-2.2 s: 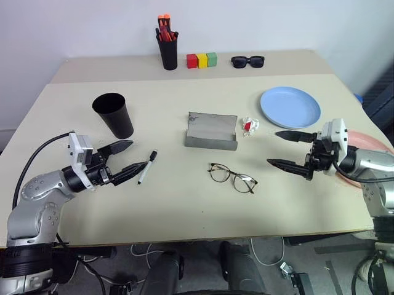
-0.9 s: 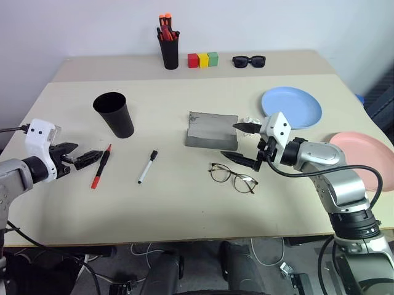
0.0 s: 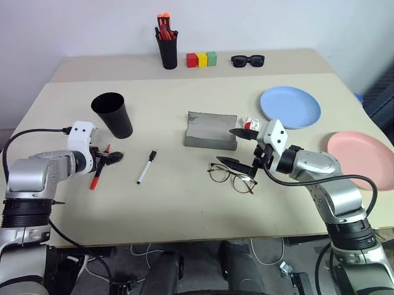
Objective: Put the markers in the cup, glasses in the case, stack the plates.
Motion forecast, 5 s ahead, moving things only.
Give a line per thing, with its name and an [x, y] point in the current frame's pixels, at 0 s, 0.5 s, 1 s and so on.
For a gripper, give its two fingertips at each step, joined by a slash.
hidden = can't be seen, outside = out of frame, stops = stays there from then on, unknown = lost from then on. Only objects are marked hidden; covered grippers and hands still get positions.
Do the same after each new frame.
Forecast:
red and black pen: [100, 167] [108, 164] [136, 126] [116, 52] [97, 55] [101, 85] [119, 111] stops
white marker with black cap: [147, 167] [148, 166] [151, 165] [147, 167] [147, 167] [147, 167] [147, 167] [147, 167] [147, 167] [148, 167] [152, 124]
left gripper: [100, 152]/[123, 155] [114, 152]/[119, 153] [142, 113]/[146, 117] [116, 34]/[121, 37] [92, 39]/[98, 41] [90, 66]/[100, 67] [106, 71]/[126, 75] [141, 99]/[163, 103] [153, 140]/[175, 145] [147, 150]/[162, 154] [154, 104]/[160, 106]
right gripper: [229, 130]/[216, 157] [231, 130]/[218, 157] [231, 128]/[218, 156] [230, 126]/[219, 154] [230, 124]/[219, 153] [232, 125]/[220, 153] [234, 126]/[221, 154] [234, 124]/[222, 152] [234, 122]/[222, 151] [234, 124]/[222, 152] [234, 127]/[222, 155]

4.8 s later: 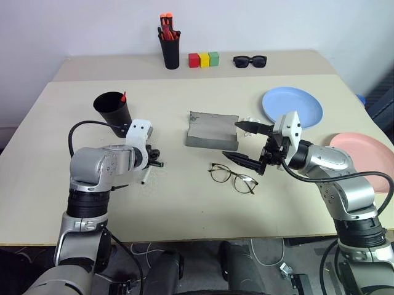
white marker with black cap: [150, 167] [155, 60] [65, 37] [97, 88] [111, 120] hidden hidden [111, 122] stops
gray glasses case: [211, 132] [211, 132] [214, 132] [211, 132] [211, 132] [211, 132] [206, 133] [200, 134] [184, 145] [178, 163] [175, 171]
left gripper: [153, 152]/[159, 153] [155, 32]/[160, 35] [52, 12]/[59, 12] [83, 63]/[92, 63] [101, 73]/[118, 78] [176, 71]/[192, 92] [197, 109]/[205, 124] [198, 138]/[202, 143] [186, 149]/[189, 159] [184, 157]/[186, 177] [169, 149]/[171, 175]
right gripper: [235, 124]/[222, 152] [233, 132]/[223, 161] [231, 128]/[220, 155] [230, 127]/[219, 155] [233, 126]/[222, 154] [244, 125]/[232, 151] [257, 120]/[242, 145] [260, 119]/[243, 144] [259, 120]/[242, 146] [255, 123]/[240, 149] [244, 137]/[232, 164]

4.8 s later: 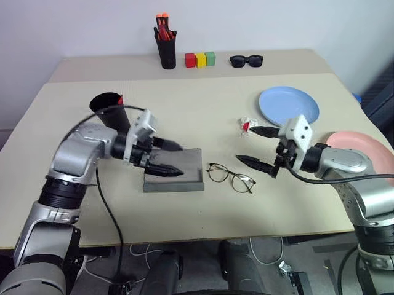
red and black pen: [121, 111] [121, 111] [121, 111] [121, 111] [116, 112] [112, 114] [111, 114] [111, 114] [111, 114] [114, 113] [116, 112]
white marker with black cap: [111, 122] [111, 122] [111, 122] [111, 122] hidden hidden [102, 124] [102, 124] [103, 123] [105, 123] [107, 122]
round thin-framed eyeglasses: [233, 178] [233, 178] [233, 178] [233, 177] [189, 160] [170, 159] [172, 170] [171, 174] [172, 173] [173, 172] [176, 174]
left gripper: [183, 149]/[184, 173] [148, 149]/[151, 178] [142, 149]/[146, 178] [141, 152]/[145, 180] [115, 128]/[122, 157] [108, 137]/[115, 166] [115, 156]/[120, 186] [118, 151]/[123, 180] [128, 139]/[136, 164] [151, 139]/[155, 150] [168, 144]/[168, 147]
right gripper: [249, 128]/[236, 156] [237, 150]/[226, 176] [234, 164]/[229, 178] [233, 168]/[231, 173] [190, 152]/[188, 155] [171, 151]/[170, 155] [172, 163]/[171, 166] [170, 158]/[166, 171] [173, 134]/[162, 161] [191, 140]/[178, 166] [202, 142]/[189, 168]

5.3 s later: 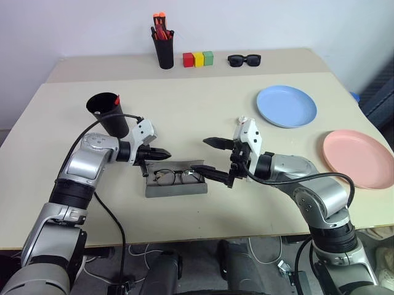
white marker with black cap: [107, 122] [107, 122] [107, 122] [107, 122] [107, 122] [106, 123] [102, 124] [102, 124] [102, 124] stops
gray glasses case: [175, 179] [177, 183] [177, 184] [177, 184] [177, 184] [177, 184] [174, 185] stops
pink plate: [361, 160] [361, 160] [361, 160] [362, 159] [364, 158] [357, 141] [299, 93] [282, 103] stops
crumpled white and red paper: [247, 125] [247, 125] [247, 125] [247, 125] [247, 125] [246, 125] [243, 125] [243, 125] [248, 122] [260, 115] [273, 108]
left gripper: [171, 154]/[171, 156] [175, 170]/[176, 173] [176, 159]/[179, 167] [176, 127]/[182, 145] [179, 124]/[184, 147] [177, 121]/[184, 147] [169, 117]/[180, 142] [163, 120]/[176, 144] stops
right gripper: [203, 140]/[190, 167] [201, 140]/[189, 166] [224, 125]/[207, 148] [273, 115]/[255, 130] [315, 134]/[307, 146] [333, 132]/[331, 142] [283, 99]/[281, 107] [265, 100]/[256, 108] [263, 88]/[244, 96] [266, 94]/[253, 103] [270, 99]/[261, 109]

